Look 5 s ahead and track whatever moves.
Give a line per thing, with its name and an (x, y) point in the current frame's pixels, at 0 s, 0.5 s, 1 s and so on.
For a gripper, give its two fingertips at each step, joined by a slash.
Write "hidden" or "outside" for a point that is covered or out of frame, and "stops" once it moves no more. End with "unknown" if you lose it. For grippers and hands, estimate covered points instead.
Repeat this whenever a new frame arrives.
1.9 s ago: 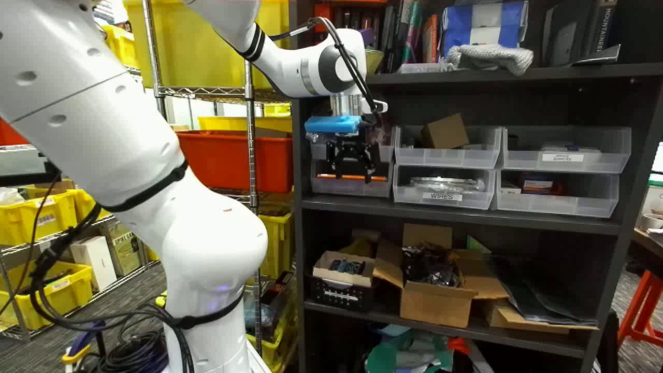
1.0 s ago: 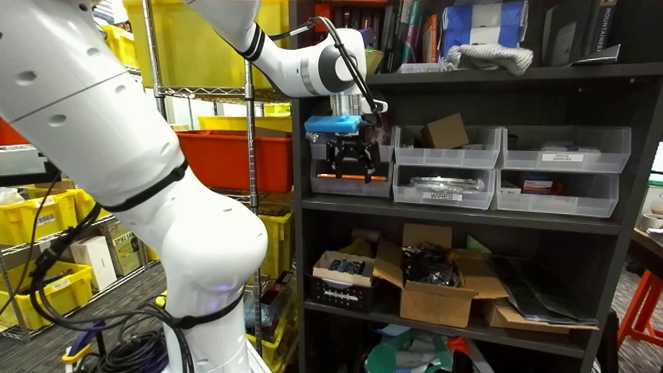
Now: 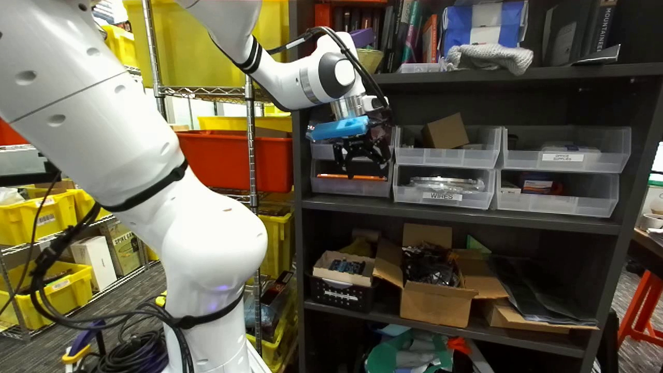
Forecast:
gripper: (381, 178)/(353, 179) (393, 172)/(363, 176) (391, 152)/(359, 159) (373, 98)/(343, 115) (352, 66)/(327, 88) (356, 64)/(333, 86) (346, 67)/(321, 86) (338, 39)/(311, 59) (332, 33)/(305, 49) (324, 18)/(296, 30) (322, 5)/(294, 13)

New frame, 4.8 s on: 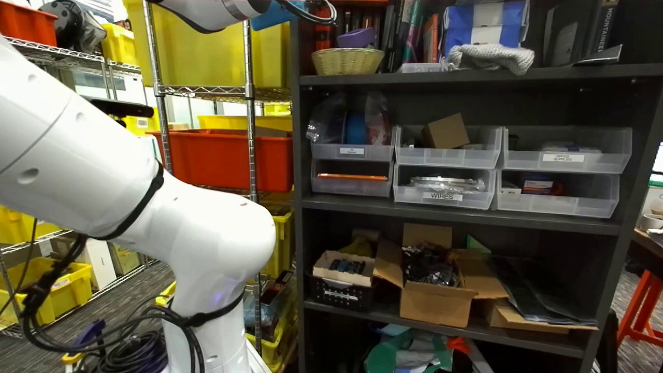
gripper: (321, 7)/(293, 17) (330, 10)/(303, 16) (341, 9)/(315, 16) (357, 14)/(332, 21) (363, 17)/(338, 23) (373, 15)/(348, 19) (383, 22)/(358, 27) (386, 23)/(361, 28) (384, 30)/(360, 35) (381, 37)/(366, 40) (378, 37)/(371, 38)

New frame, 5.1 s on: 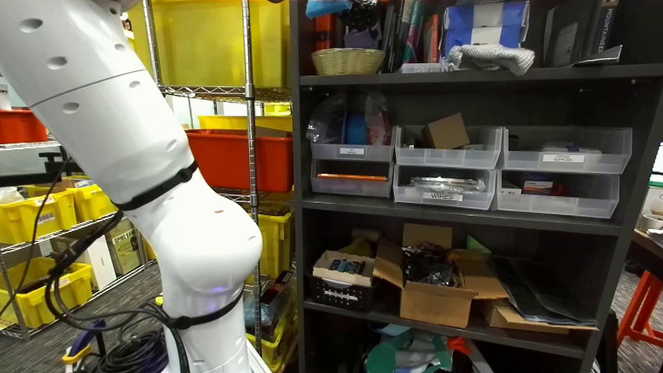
purple foam block: (362, 40) (357, 24) (367, 17) (395, 32) (408, 65) (422, 97) (429, 117) (425, 121) (425, 122) (428, 119) (431, 115)
gripper: (377, 37)/(370, 38) (372, 22)/(365, 24) (384, 15)/(376, 17) (414, 31)/(405, 32) (428, 71)/(419, 71) (439, 100)/(430, 100) (445, 120)/(437, 119) (438, 128)/(431, 126) (439, 129)/(432, 126) (441, 130)/(435, 126) (443, 128)/(438, 123)

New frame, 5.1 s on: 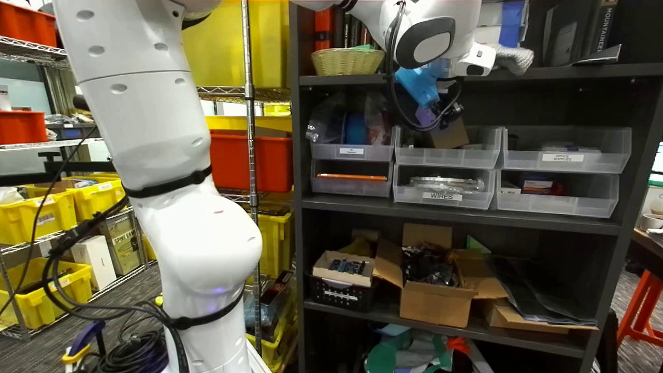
purple foam block: (431, 115) (433, 116) (434, 117) (435, 120) (438, 121) (443, 122) (447, 123) (450, 132) (450, 148) stops
gripper: (443, 128)/(438, 123) (443, 130)/(439, 124) (444, 131)/(440, 125) (444, 135)/(440, 128) (446, 134)/(442, 128) (450, 134)/(447, 128) (456, 136)/(452, 129) (457, 137)/(453, 130) (460, 141)/(451, 125) (463, 142)/(451, 120) (467, 143)/(454, 119)

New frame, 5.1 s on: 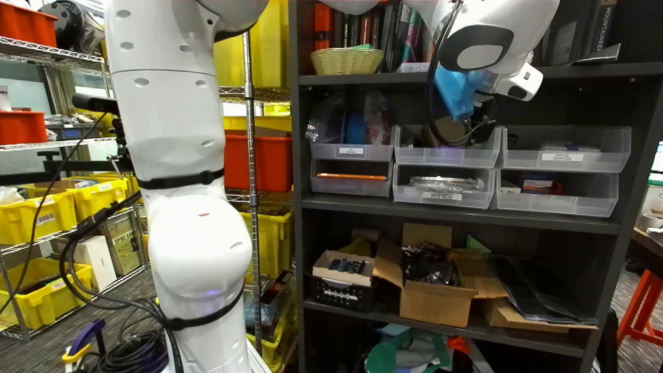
gripper: (467, 145)/(455, 120) (470, 132)/(453, 105) (452, 79)/(423, 63) (412, 37)/(378, 42) (397, 43)/(365, 54) (397, 36)/(366, 50) (400, 31)/(367, 48) (415, 27)/(380, 45) (423, 15)/(389, 38) (419, 22)/(386, 44) (413, 33)/(379, 51)

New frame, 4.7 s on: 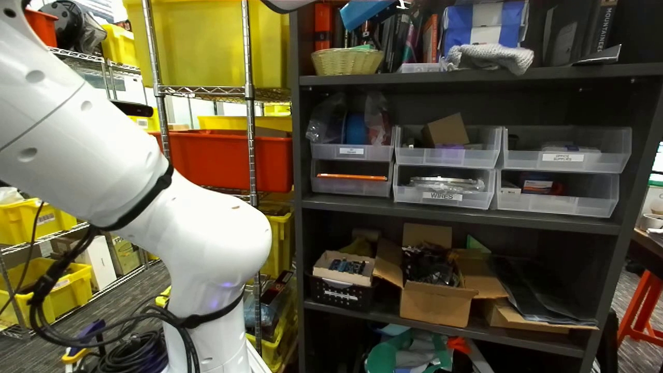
gripper: (416, 28)/(382, 48) (413, 35)/(379, 51) (411, 39)/(378, 52) (391, 30)/(360, 45) (373, 33)/(343, 46) (363, 33)/(334, 44) (360, 34)/(333, 45) (361, 34)/(334, 45) (366, 35)/(338, 46) (367, 36)/(339, 44) (379, 36)/(351, 41)

